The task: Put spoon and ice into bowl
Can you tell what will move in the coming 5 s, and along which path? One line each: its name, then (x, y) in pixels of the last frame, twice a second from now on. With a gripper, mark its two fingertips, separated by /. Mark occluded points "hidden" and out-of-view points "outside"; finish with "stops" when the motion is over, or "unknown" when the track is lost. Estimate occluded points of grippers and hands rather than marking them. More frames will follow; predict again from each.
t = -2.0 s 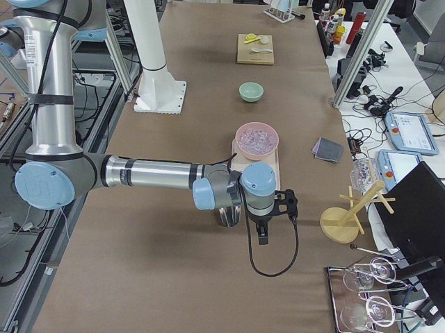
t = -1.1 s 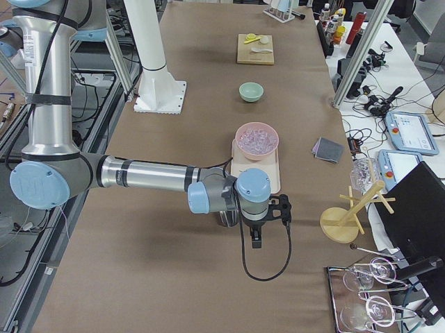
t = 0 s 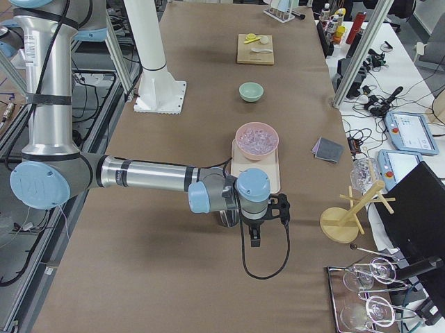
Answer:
white spoon: (261, 51) (261, 51) (261, 51) (261, 51) (261, 51) (261, 51) (261, 51) (260, 57) (260, 67) hidden hidden
robot's left gripper: outside/(239, 3) outside/(241, 1) outside/(245, 2) (252, 11)/(252, 15) (262, 29)/(261, 34) (263, 42)/(262, 48) (262, 50)/(261, 53) (263, 52)/(262, 53) (264, 64)/(264, 65) (259, 81)/(259, 82) (255, 87)/(255, 88)
robot's right gripper: (252, 216)/(255, 241) (252, 216)/(255, 241) (252, 211)/(256, 236) (256, 196)/(260, 220) (258, 172)/(260, 195) (256, 159)/(258, 180) (258, 146)/(259, 166) (259, 140)/(260, 160) (260, 131)/(260, 149) (259, 125)/(260, 143) (262, 123)/(262, 139)

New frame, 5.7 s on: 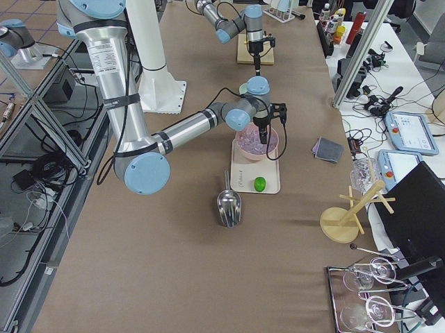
robot's left gripper: (257, 71)/(257, 76) (258, 66)/(258, 71) (262, 60)/(262, 65) (265, 42)/(264, 47) (264, 31)/(263, 37) stops
robot's right gripper: (264, 130)/(264, 144) (263, 135)/(264, 143) (260, 138)/(264, 145) (258, 139)/(263, 146) (257, 141)/(262, 148) (254, 143)/(260, 151) (253, 145)/(259, 152) (254, 147)/(257, 150) (257, 146)/(257, 146) (258, 144)/(259, 145) (256, 139)/(261, 146)

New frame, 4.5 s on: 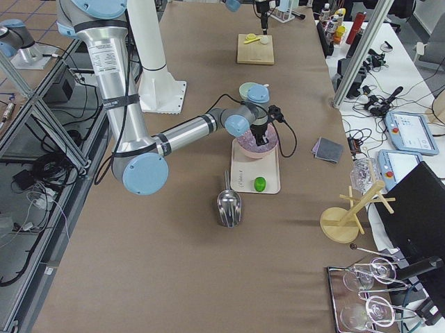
clear ice cube: (261, 146) (261, 146) (261, 146) (261, 146) (261, 142) (261, 134) (261, 126) (258, 114) (255, 100) (251, 87) hidden
robot's left gripper: (265, 29)/(264, 35) (265, 29)/(264, 34) (265, 29)/(264, 34) (265, 29)/(264, 34) (265, 29)/(264, 34) (265, 29)/(264, 34) (266, 24)/(265, 30) (267, 12)/(264, 18) (265, 8)/(262, 14) (265, 8)/(261, 14) (264, 3)/(262, 8)
robot's right gripper: (258, 145)/(259, 145) (257, 139)/(261, 146) (256, 141)/(260, 148) (256, 142)/(259, 148) (256, 143)/(258, 148) (257, 141)/(259, 145) (258, 126)/(260, 130) (254, 92)/(254, 96) (253, 80)/(252, 84) (254, 77)/(252, 87) (261, 92)/(262, 105)

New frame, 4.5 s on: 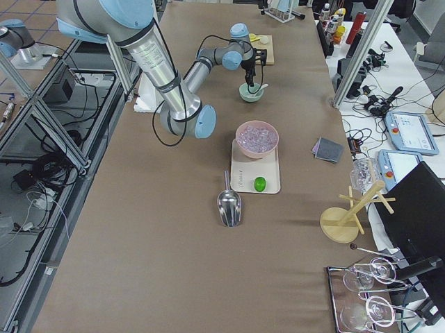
robot's left gripper: (265, 8)/(261, 14) (264, 3)/(262, 8) outside/(257, 0) outside outside outside outside stops
robot's right gripper: (254, 77)/(252, 86) (261, 91)/(261, 104) (264, 135)/(268, 153) (260, 191)/(267, 212) (253, 209)/(260, 232) (252, 212)/(259, 235) stops

